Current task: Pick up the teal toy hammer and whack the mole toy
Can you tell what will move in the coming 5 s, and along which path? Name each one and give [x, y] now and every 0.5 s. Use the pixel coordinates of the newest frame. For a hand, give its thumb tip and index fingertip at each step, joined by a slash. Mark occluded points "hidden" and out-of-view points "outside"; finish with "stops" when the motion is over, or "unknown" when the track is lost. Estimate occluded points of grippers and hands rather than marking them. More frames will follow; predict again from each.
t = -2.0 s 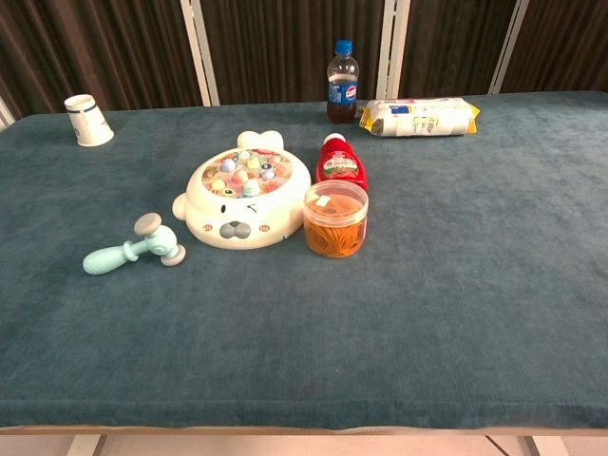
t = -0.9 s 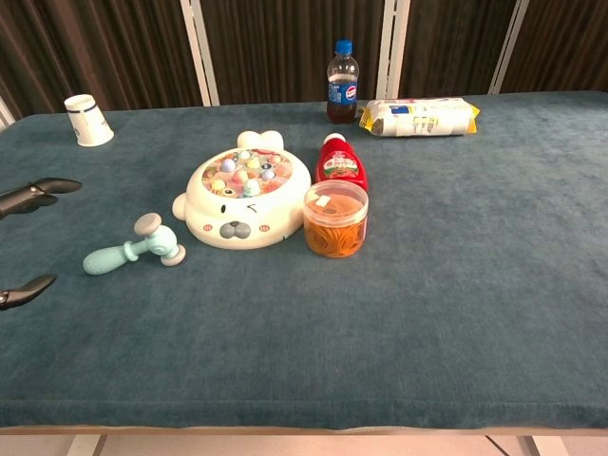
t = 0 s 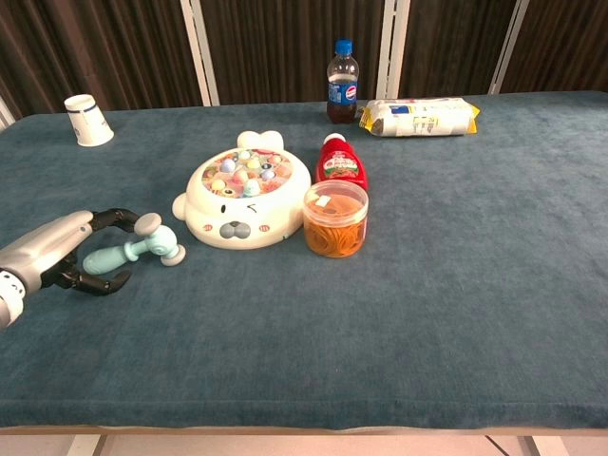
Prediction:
teal toy hammer: [137, 247] [137, 247] [137, 247] [136, 246] [137, 247] [136, 251] [130, 243] [122, 195] [114, 111] [172, 101] [212, 131]
five-fingered robot hand: [130, 273]/[143, 222] [141, 261]/[150, 219] [146, 256]/[152, 219] [148, 254]/[147, 226] [150, 253]/[145, 232] [149, 255]/[144, 236] [143, 246]/[137, 226] [133, 196]/[125, 178] [123, 110]/[115, 92] [183, 106]/[176, 87] [226, 134]/[218, 117]

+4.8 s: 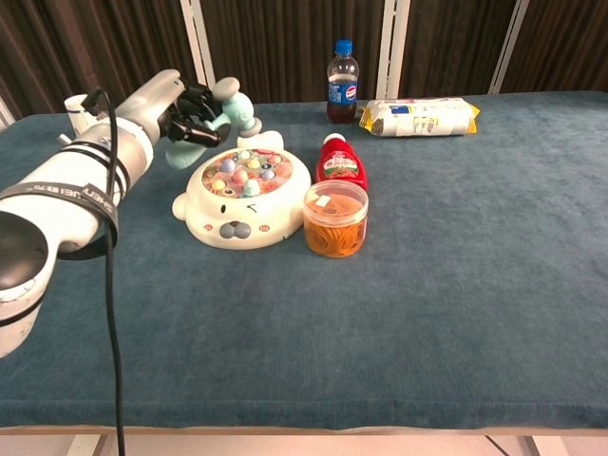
teal toy hammer: [215, 123] [209, 142] [211, 157] [213, 166] [198, 151] [190, 143] [195, 151] [197, 148] [182, 150] [158, 195] [153, 245]
five-fingered robot hand: [228, 126]/[219, 109] [223, 145]/[216, 128] [225, 160]/[219, 143] [227, 169]/[221, 152] [211, 155]/[205, 139] [203, 147]/[197, 131] [209, 155]/[203, 139] [211, 151]/[205, 135] [197, 153]/[192, 135] [173, 200]/[169, 179] [168, 251]/[166, 228]

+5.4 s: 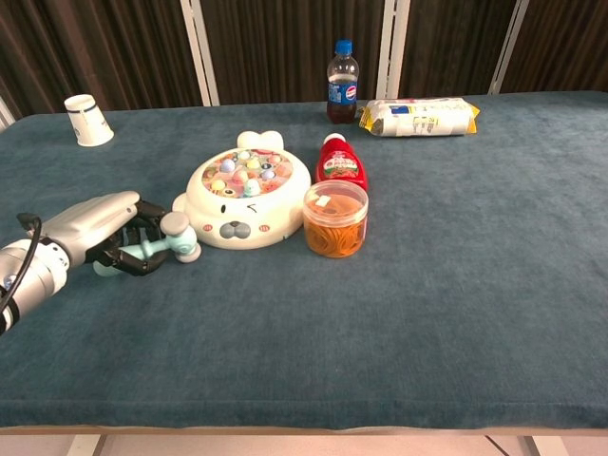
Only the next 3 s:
five-fingered robot hand: [166, 253]/[163, 230] [161, 256]/[169, 225] [162, 260]/[173, 218] [163, 264]/[182, 199] [151, 250]/[172, 179] [133, 244]/[160, 166] outside

